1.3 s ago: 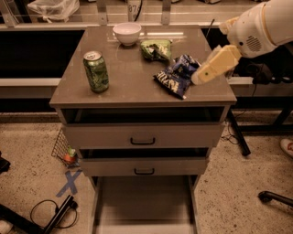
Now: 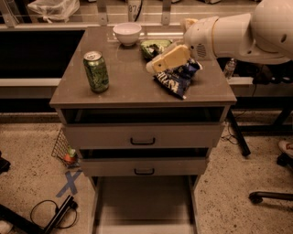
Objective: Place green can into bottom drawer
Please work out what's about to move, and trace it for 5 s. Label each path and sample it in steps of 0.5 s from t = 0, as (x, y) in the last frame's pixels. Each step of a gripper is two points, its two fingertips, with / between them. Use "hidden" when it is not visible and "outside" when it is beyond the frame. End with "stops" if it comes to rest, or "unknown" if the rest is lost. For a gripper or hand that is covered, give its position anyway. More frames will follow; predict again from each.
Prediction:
green soda can: (96, 72) (96, 72) (96, 72) (95, 73) (93, 74) (92, 75) (91, 75) (91, 79) (91, 92) (92, 104) (118, 135)
robot gripper: (148, 69)/(183, 23) (119, 72)/(150, 34) (101, 76)/(130, 42) (89, 77)/(114, 48) (80, 71)/(97, 51) (75, 68)/(85, 53) (74, 68)/(85, 53) (73, 72)/(84, 57) (71, 87)/(84, 68) (70, 101)/(84, 79) (99, 133)/(111, 112)

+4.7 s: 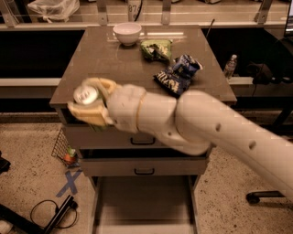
green soda can: (92, 108) (132, 148) (147, 167) (150, 174) (153, 181) (148, 189) (141, 194) (136, 199) (135, 199) (127, 203) (124, 204)
robot gripper: (69, 106)/(84, 82) (113, 147)/(124, 126) (132, 165)/(141, 147) (137, 173)/(145, 156) (142, 181)/(149, 165) (138, 190)/(143, 175) (133, 195)/(137, 182) (128, 200)/(131, 187) (128, 201)/(131, 188) (120, 206)/(122, 193) (117, 207)/(119, 194)

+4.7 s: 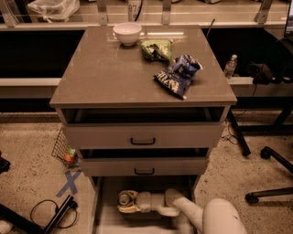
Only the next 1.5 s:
robot gripper: (118, 207)/(119, 194) (117, 207)/(119, 194) (119, 214)/(122, 189) (120, 222)/(124, 184)

